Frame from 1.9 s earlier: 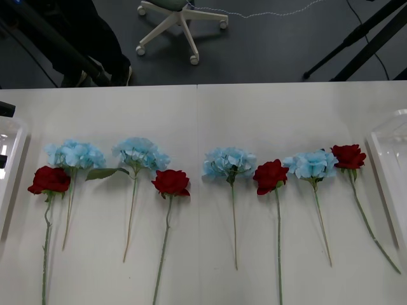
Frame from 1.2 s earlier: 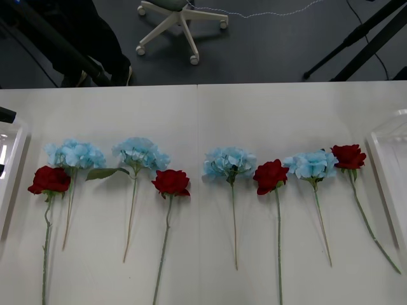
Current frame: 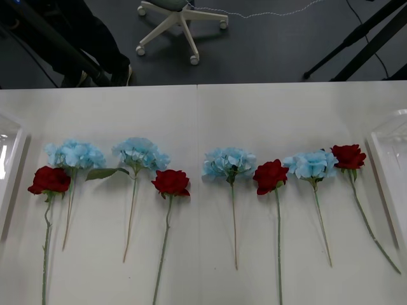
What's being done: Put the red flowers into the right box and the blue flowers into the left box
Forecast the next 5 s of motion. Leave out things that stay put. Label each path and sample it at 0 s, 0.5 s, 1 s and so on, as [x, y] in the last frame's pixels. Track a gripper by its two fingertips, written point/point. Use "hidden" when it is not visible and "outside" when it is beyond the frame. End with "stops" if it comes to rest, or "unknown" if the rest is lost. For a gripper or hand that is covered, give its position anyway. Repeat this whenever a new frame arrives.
red rose: [48, 222] [48, 222] [48, 222] [49, 222] [49, 222] [48, 222] [44, 222] [37, 215] [50, 195] [99, 169] [157, 124]
robot's left gripper: outside [23, 216]/outside [51, 230]/[16, 237] [54, 227]/[19, 234] [64, 226]/[31, 233] [58, 224]/[32, 230] [46, 219]/[44, 220] [43, 220]/[42, 220] [49, 191]/[48, 191] [101, 166]/[101, 166] [167, 126]/[168, 127]
robot's right gripper: outside [403, 178]/outside [383, 169]/outside [365, 174]/[406, 175] [357, 176]/[396, 176] [348, 180]/[384, 180] [339, 188]/[374, 188] [335, 193]/[369, 195] [332, 191]/[364, 194] [343, 191]/[350, 192] [347, 196]/[348, 196]

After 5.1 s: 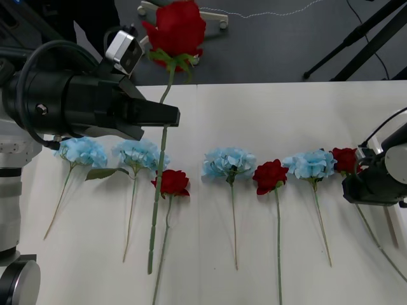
red rose: [168, 114] [186, 100] [195, 90] stops
red rose: [359, 203] [382, 172] [405, 126] hidden hidden hidden [403, 164] [403, 164] [403, 164] [403, 164] hidden
robot's left gripper: [174, 119]/[175, 119] [200, 98]/[200, 99] [206, 86]/[206, 87] stops
robot's right gripper: [347, 198]/[348, 198] [364, 168]/[365, 168] outside outside outside outside outside [392, 128]/outside [387, 126]/[380, 118] [387, 150]/[360, 132] [342, 153]/[317, 142]

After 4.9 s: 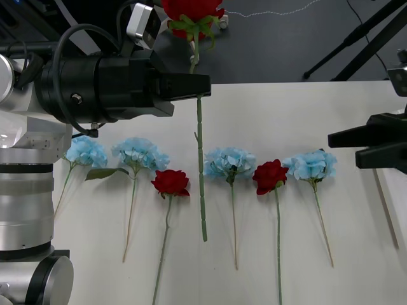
red rose: [197, 91] [197, 91] [198, 91] [198, 91] [198, 91] [198, 91] [198, 91] [199, 94] [200, 102] [253, 93] [344, 99]
robot's left gripper: [208, 87]/[208, 87] [208, 87]/[208, 87] [208, 87]/[208, 88] [208, 87]/[208, 88] [208, 87]/[208, 88] [208, 87]/[208, 88] [208, 87]/[208, 88] [207, 85]/[209, 89] [204, 78]/[212, 95] [204, 83]/[210, 99] [166, 127]/[154, 128]
robot's right gripper: [351, 155]/[325, 139] [302, 160]/[282, 156] [251, 181]/[245, 179] [224, 203]/[222, 196] [190, 211]/[194, 203] [175, 214]/[182, 207] [175, 212]/[177, 211] [175, 212]/[176, 212] [178, 215]/[178, 214] [241, 198]/[241, 197] [344, 181]/[344, 181]

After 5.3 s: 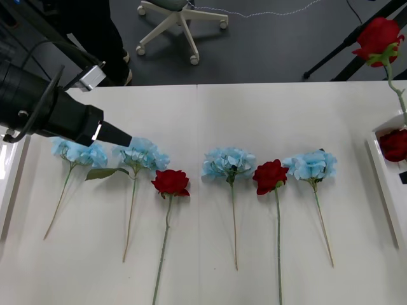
blue hydrangea: [71, 175] [71, 175] [71, 175] [71, 175] [71, 175] [71, 175] [76, 176] [56, 164] hidden hidden hidden
robot's left gripper: [125, 144]/[105, 139] [92, 169]/[65, 154] [71, 193]/[40, 185] [86, 198]/[56, 191] [93, 194]/[63, 188] [92, 188]/[63, 184] [83, 183]/[79, 182] [68, 174]/[67, 174] outside outside outside
robot's right gripper: [399, 177]/[400, 177] outside outside outside outside outside outside [357, 180]/[388, 173] [320, 193]/[353, 184] [304, 207]/[337, 196] [306, 210]/[339, 201]

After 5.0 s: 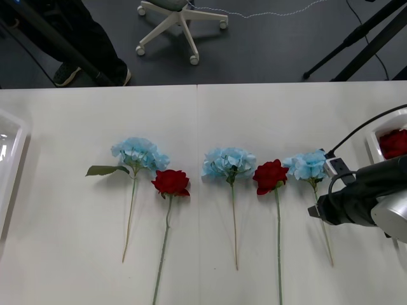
blue hydrangea with leaf: [133, 184] [133, 184] [133, 184] [133, 184] [133, 184] [133, 184] [133, 184] [133, 184] [133, 184] [109, 173] [56, 149]
blue hydrangea: [315, 193] [315, 193] [314, 193] [312, 192] [311, 165] [299, 125] [266, 102] [233, 103] [207, 114] stops
robot's left gripper: outside outside outside [76, 161]/[41, 160] [127, 175]/[94, 172] [139, 183]/[108, 179] [144, 192]/[113, 186] [143, 194]/[112, 188] [140, 190]/[126, 187] [131, 191]/[131, 191] [54, 147]/[53, 147]
robot's right gripper: [306, 210]/[339, 201] [296, 212]/[327, 204] [297, 207]/[319, 202] [308, 203]/[309, 203] [305, 178]/[305, 178] [295, 145]/[295, 145] [251, 125]/[251, 125] [217, 130]/[217, 130] [195, 141]/[195, 140] stops

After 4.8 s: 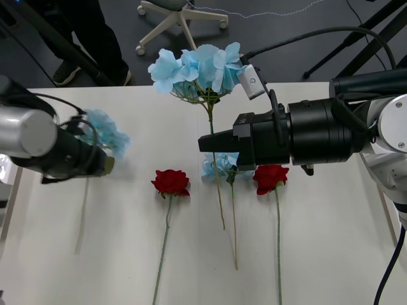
blue hydrangea with leaf: [92, 165] [2, 124] hidden hidden hidden hidden hidden hidden hidden hidden hidden
robot's left gripper: [97, 171]/[96, 171] outside outside outside outside [11, 145]/outside [72, 150]/[69, 155] [91, 184]/[114, 176] [128, 231]/[150, 201] [188, 222]/[193, 196] [218, 222]/[218, 197]

